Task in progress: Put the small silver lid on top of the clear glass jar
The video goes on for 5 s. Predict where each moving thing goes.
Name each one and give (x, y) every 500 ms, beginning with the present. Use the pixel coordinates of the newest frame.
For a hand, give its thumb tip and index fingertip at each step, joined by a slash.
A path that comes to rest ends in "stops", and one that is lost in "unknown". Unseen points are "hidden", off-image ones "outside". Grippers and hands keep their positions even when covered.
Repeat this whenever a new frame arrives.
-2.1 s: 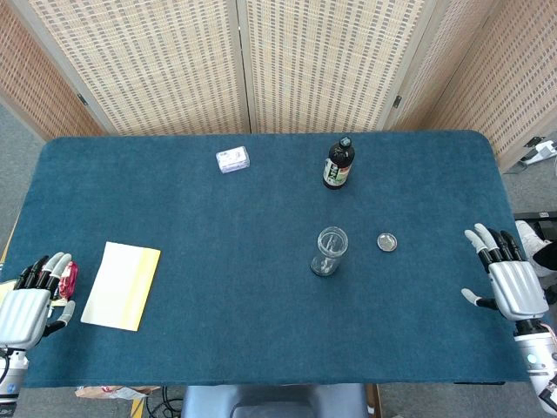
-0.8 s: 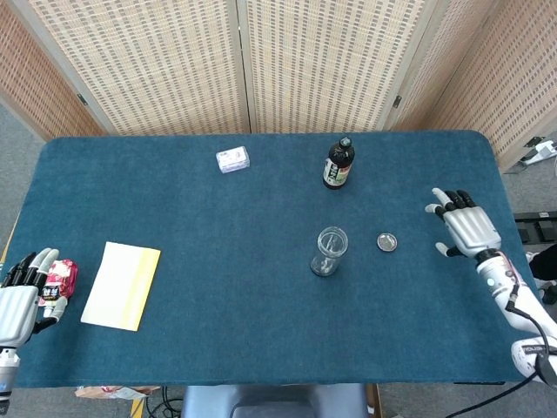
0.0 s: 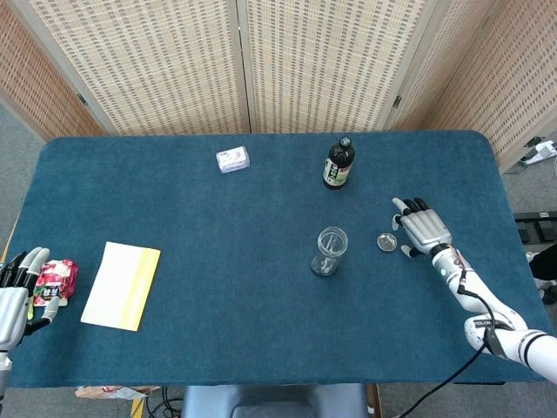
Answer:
small silver lid: (387, 242) (387, 242) (387, 242) (387, 242) (386, 240) (384, 237) (382, 229) (367, 226) (342, 230) (329, 234) (331, 234)
left robot hand: (57, 298)/(47, 250) (53, 298)/(44, 249) (51, 298)/(41, 249) (48, 297)/(37, 249) (47, 297)/(37, 248) (47, 296)/(37, 247) (47, 294)/(37, 247) (45, 293)/(34, 246) (38, 293)/(24, 246) (33, 295)/(17, 246) (33, 294)/(17, 246)
right robot hand: (402, 247)/(394, 227) (394, 249)/(387, 235) (390, 247)/(384, 235) (387, 246)/(382, 235) (385, 244)/(380, 234) (383, 241)/(378, 230) (382, 232)/(376, 220) (368, 230)/(360, 217) (343, 234)/(334, 221) (330, 239)/(320, 225) (333, 239)/(322, 225)

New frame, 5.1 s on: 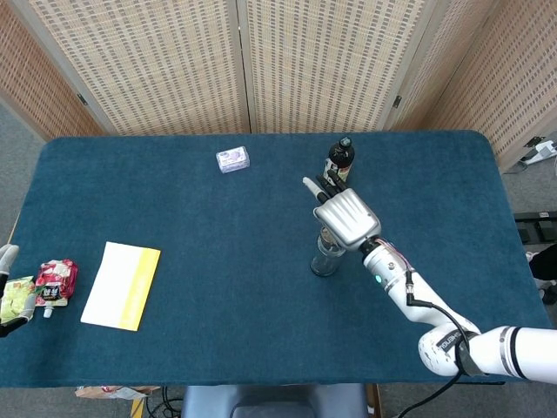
right robot hand: (333, 239)/(323, 225) (338, 241)/(323, 220) (342, 245)/(314, 205) (350, 252)/(315, 207) (365, 264)/(340, 230) (367, 269)/(345, 237) (364, 268)/(342, 237) (363, 268)/(342, 237) (362, 268)/(341, 237) (375, 262)/(356, 230) (420, 258)/(407, 224)

